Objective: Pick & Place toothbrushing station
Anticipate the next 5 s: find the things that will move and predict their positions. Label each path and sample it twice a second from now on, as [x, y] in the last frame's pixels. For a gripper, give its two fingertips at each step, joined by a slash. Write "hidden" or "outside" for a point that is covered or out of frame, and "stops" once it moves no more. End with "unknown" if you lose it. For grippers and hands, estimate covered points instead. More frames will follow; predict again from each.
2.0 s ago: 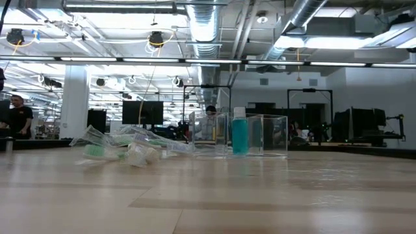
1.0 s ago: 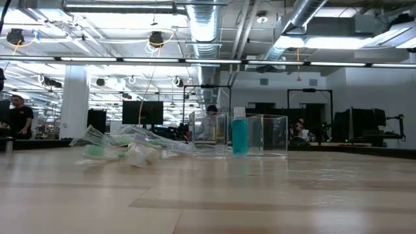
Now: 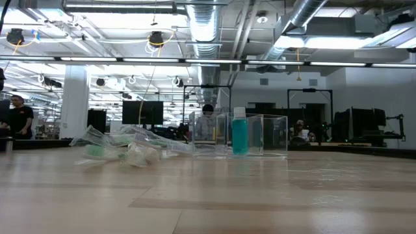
blue mouthwash bottle: hidden hidden hidden hidden hidden hidden hidden [239, 62] [237, 71] [235, 79] [234, 88]
robot's right gripper: outside outside outside outside outside outside [210, 28]/[212, 32] [237, 41]/[239, 45] [246, 50]/[248, 54] [236, 59]/[237, 64] [235, 68]/[236, 72]

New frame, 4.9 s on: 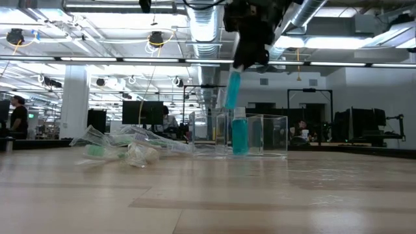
blue mouthwash bottle: [233, 86] [237, 95] [240, 104] [236, 107] [234, 122] [233, 127] [231, 128] stops
robot's left gripper: outside outside outside outside outside outside outside outside [172, 19]/[171, 11] [144, 96]/[148, 87] [116, 116]/[126, 108]
robot's right gripper: [235, 68]/[236, 72] [235, 70]/[236, 74] [236, 75]/[237, 79] [234, 85]/[235, 89] [234, 104]/[235, 107] [231, 105]/[233, 109] [224, 94]/[228, 104] [211, 72]/[215, 83] outside outside outside

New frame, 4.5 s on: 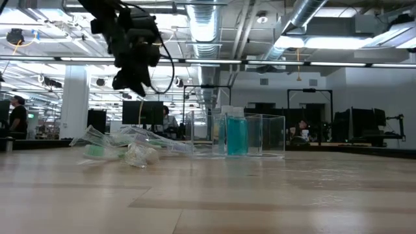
wrapped green toothbrush: [142, 142] [142, 142] [142, 142] [142, 143] [144, 134] [149, 89] [158, 39] [168, 7] hidden [195, 3] hidden
robot's left gripper: [144, 96]/[148, 87] [116, 116]/[126, 108] [113, 131]/[123, 122] [115, 145]/[125, 134] [124, 154]/[128, 149] [142, 101]/[143, 100] [108, 3]/[109, 2] outside outside outside outside

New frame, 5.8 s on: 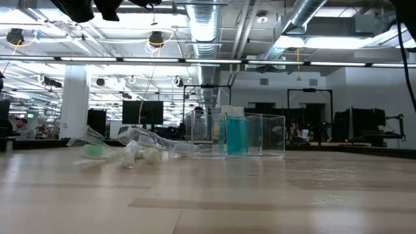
wrapped green toothbrush: hidden hidden hidden hidden hidden hidden hidden [266, 69] [254, 91] [252, 95] [254, 100]
robot's right gripper: outside outside outside outside outside outside [281, 10]/[281, 11] [259, 68]/[260, 69] [250, 85]/[250, 85] [245, 90]/[245, 90] [245, 99]/[245, 99]

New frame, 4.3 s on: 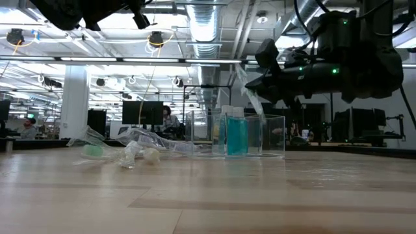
wrapped green toothbrush: [251, 93] [253, 98] [255, 103] [257, 110] [257, 118] stops
robot's left gripper: outside outside outside outside outside outside [168, 27]/[165, 14] [159, 75]/[162, 61] [150, 91]/[158, 75] [147, 119]/[159, 104] [142, 133]/[155, 120]
robot's right gripper: [246, 88]/[247, 89] [244, 94]/[245, 94] [246, 98]/[247, 100] [247, 92]/[249, 96] [244, 77]/[249, 91] outside outside outside outside stops

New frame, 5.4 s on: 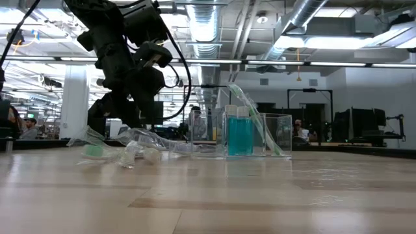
wrapped gray toothbrush: [158, 141] [158, 140] [162, 120] [177, 59] [194, 9] hidden hidden [197, 2] [196, 2] hidden hidden
robot's left gripper: [141, 134]/[152, 124] [138, 143]/[148, 134] [145, 128]/[146, 127] [179, 37]/[179, 37] outside outside outside outside outside outside outside

